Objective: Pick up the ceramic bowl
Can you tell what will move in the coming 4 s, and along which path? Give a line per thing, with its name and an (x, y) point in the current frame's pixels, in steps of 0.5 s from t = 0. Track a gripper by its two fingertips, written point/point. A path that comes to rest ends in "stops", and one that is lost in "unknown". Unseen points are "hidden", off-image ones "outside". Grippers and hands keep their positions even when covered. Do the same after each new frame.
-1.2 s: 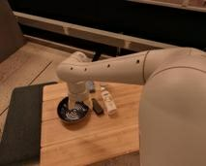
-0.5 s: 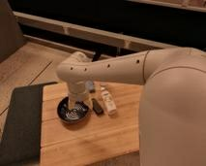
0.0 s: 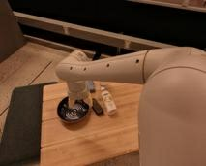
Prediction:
robot's right gripper: (71, 107)/(91, 104) (75, 92)/(94, 90) (75, 94)/(94, 92) (78, 99)/(96, 98) (77, 105)/(94, 104) (78, 108)/(95, 107) (78, 110)/(94, 109) (85, 110)/(90, 109) (85, 98)/(87, 98)

